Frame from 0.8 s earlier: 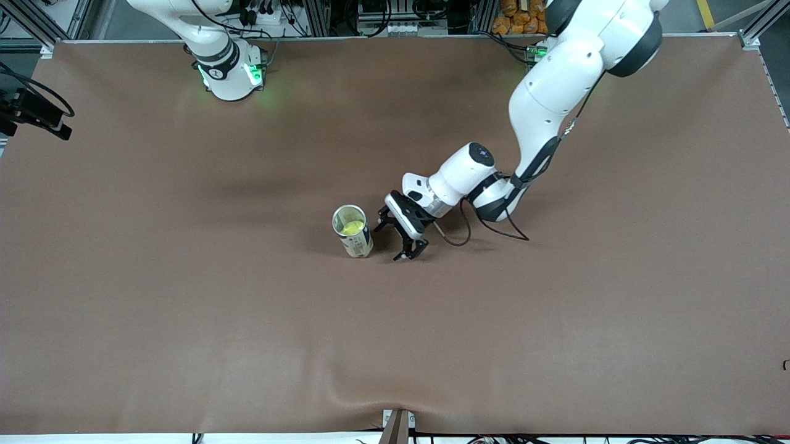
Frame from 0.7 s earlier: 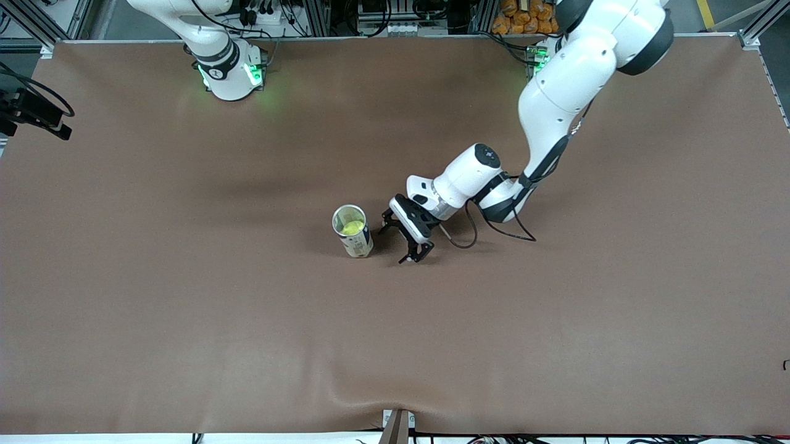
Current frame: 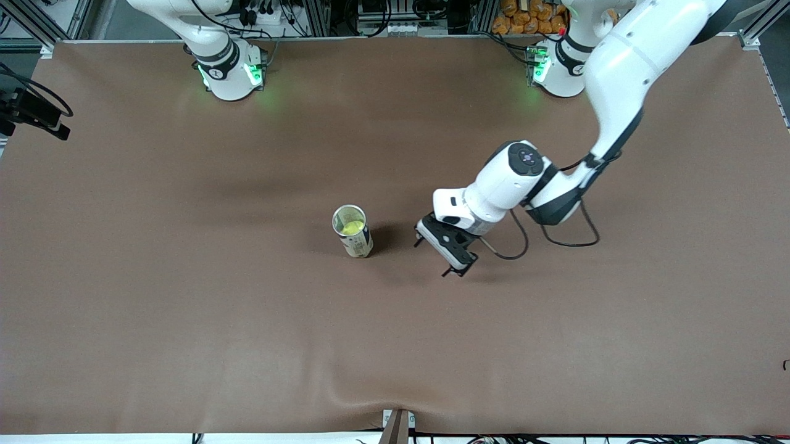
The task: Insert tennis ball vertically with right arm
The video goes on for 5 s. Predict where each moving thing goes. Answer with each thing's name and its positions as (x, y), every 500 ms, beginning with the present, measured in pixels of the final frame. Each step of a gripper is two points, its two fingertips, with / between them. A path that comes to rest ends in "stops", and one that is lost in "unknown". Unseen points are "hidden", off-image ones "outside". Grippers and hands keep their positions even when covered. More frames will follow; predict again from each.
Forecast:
robot's left gripper: (418, 248)/(444, 275) (471, 250)/(505, 276) (531, 243)/(576, 266) (589, 228)/(643, 246) (648, 168)/(708, 176) (668, 123)/(729, 125) (663, 111)/(724, 112) (662, 111)/(722, 112) (669, 108)/(730, 109) (683, 133)/(742, 131) (670, 144)/(728, 143)

